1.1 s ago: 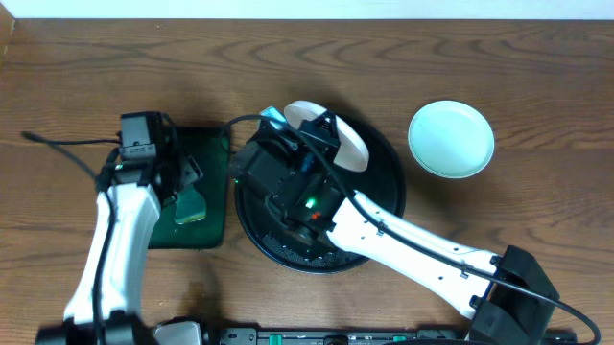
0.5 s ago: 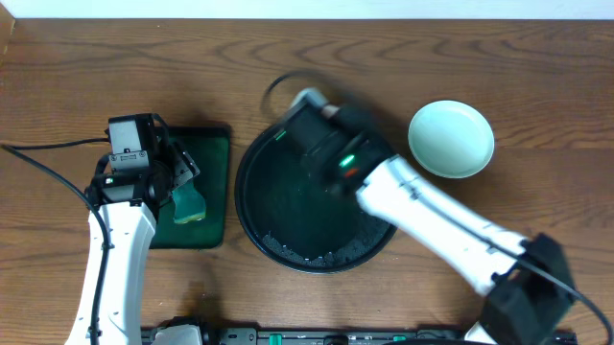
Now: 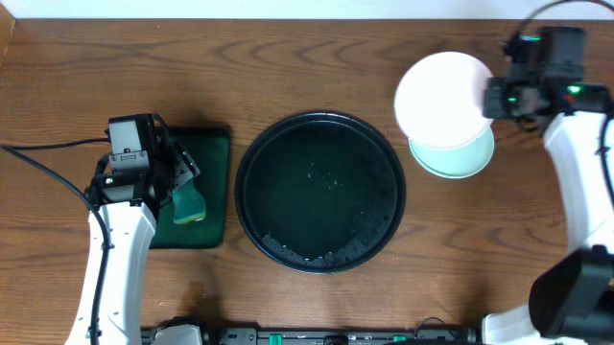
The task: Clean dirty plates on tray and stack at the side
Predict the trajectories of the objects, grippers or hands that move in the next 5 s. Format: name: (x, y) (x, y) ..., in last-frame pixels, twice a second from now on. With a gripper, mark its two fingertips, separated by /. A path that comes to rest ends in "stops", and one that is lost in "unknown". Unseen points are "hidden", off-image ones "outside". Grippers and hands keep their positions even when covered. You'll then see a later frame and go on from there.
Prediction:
white plate: (444, 100) (449, 122) (451, 134) stops
robot's left gripper: (149, 176)/(185, 158) (149, 176)/(185, 158) (149, 176)/(185, 158) (149, 176)/(185, 158) (149, 176)/(185, 158) (149, 175)/(185, 158) (149, 176)/(185, 158) (149, 176)/(185, 158) (149, 176)/(185, 158) (149, 176)/(185, 159) (147, 198)/(192, 189)
robot's right gripper: (492, 97)/(492, 97) (494, 123)/(494, 123) (482, 141)/(498, 147) (458, 145)/(511, 155) (455, 193)/(513, 197) (458, 201)/(514, 200) (450, 202)/(500, 201) (450, 196)/(499, 196) stops

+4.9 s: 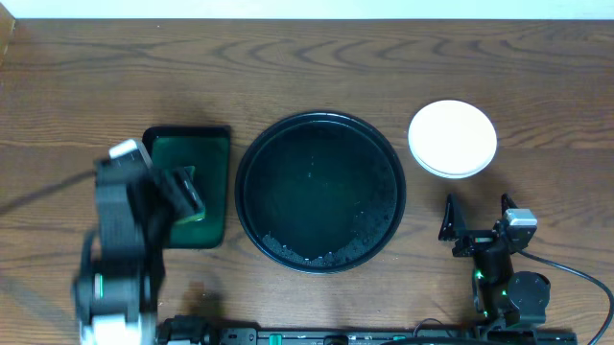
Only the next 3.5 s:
robot's left gripper: (146, 187)/(188, 174) (150, 207)/(197, 204) (160, 189)/(204, 187) (177, 194)/(219, 195) stops

